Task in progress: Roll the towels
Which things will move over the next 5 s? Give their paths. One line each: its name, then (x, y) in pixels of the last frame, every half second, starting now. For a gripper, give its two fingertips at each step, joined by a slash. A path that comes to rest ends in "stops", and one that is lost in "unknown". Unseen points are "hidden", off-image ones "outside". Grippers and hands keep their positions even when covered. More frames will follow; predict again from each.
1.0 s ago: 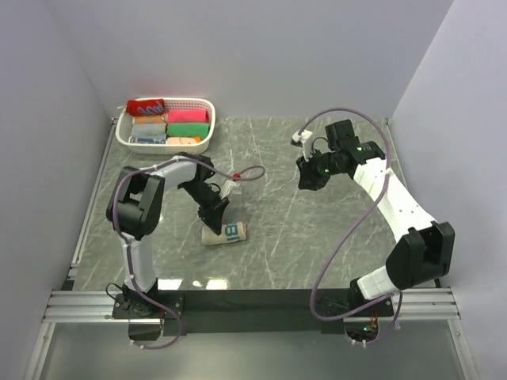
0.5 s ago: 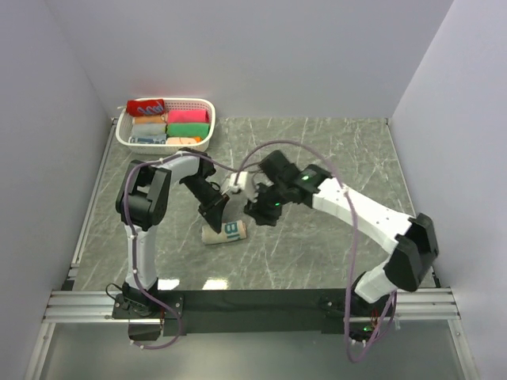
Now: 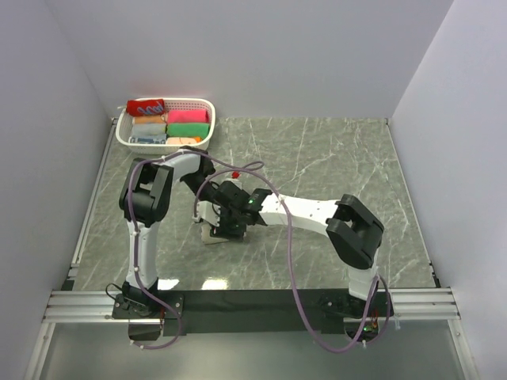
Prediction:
rolled beige towel with teal letters: (224, 233) (219, 228) (218, 226) (217, 226) (217, 225) (215, 223) (202, 208) (153, 142) (147, 126) (147, 123) (148, 118)
robot's left gripper: (219, 230)/(220, 231) (211, 221)/(213, 223) (165, 187)/(172, 195) (204, 211)/(206, 233) (217, 216)/(216, 234) (219, 220)/(218, 228) (201, 211)/(202, 219) (142, 127)/(145, 135) (135, 104)/(138, 111) (145, 112)/(147, 119) (148, 115)/(150, 122)
robot's right gripper: (229, 238)/(230, 225) (226, 232)/(226, 228) (224, 226)/(224, 223) (223, 223)/(224, 222) (223, 222)/(224, 221) (226, 221)/(230, 216) (263, 194)/(274, 188) (269, 194)/(281, 189) (269, 194)/(282, 189) (271, 194)/(284, 189) (272, 198)/(286, 193)

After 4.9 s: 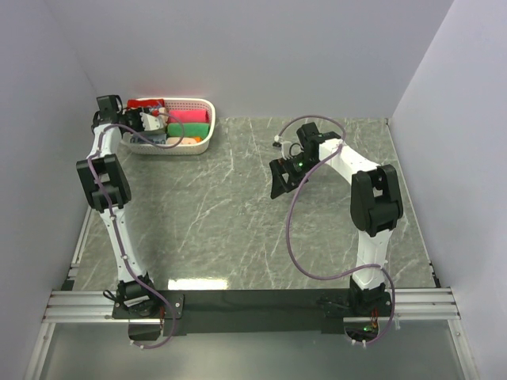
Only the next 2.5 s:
robot's left gripper: (148, 115)/(150, 122) (146, 112)/(149, 127) (140, 111)/(145, 131) (137, 109)/(143, 133) (143, 107)/(160, 127) (173, 166)/(195, 173)
robot's right gripper: (272, 197)/(286, 192) (273, 199)/(286, 194) (273, 200)/(286, 195) (275, 198)/(288, 194) (300, 171)/(316, 168) (310, 189)/(328, 189)

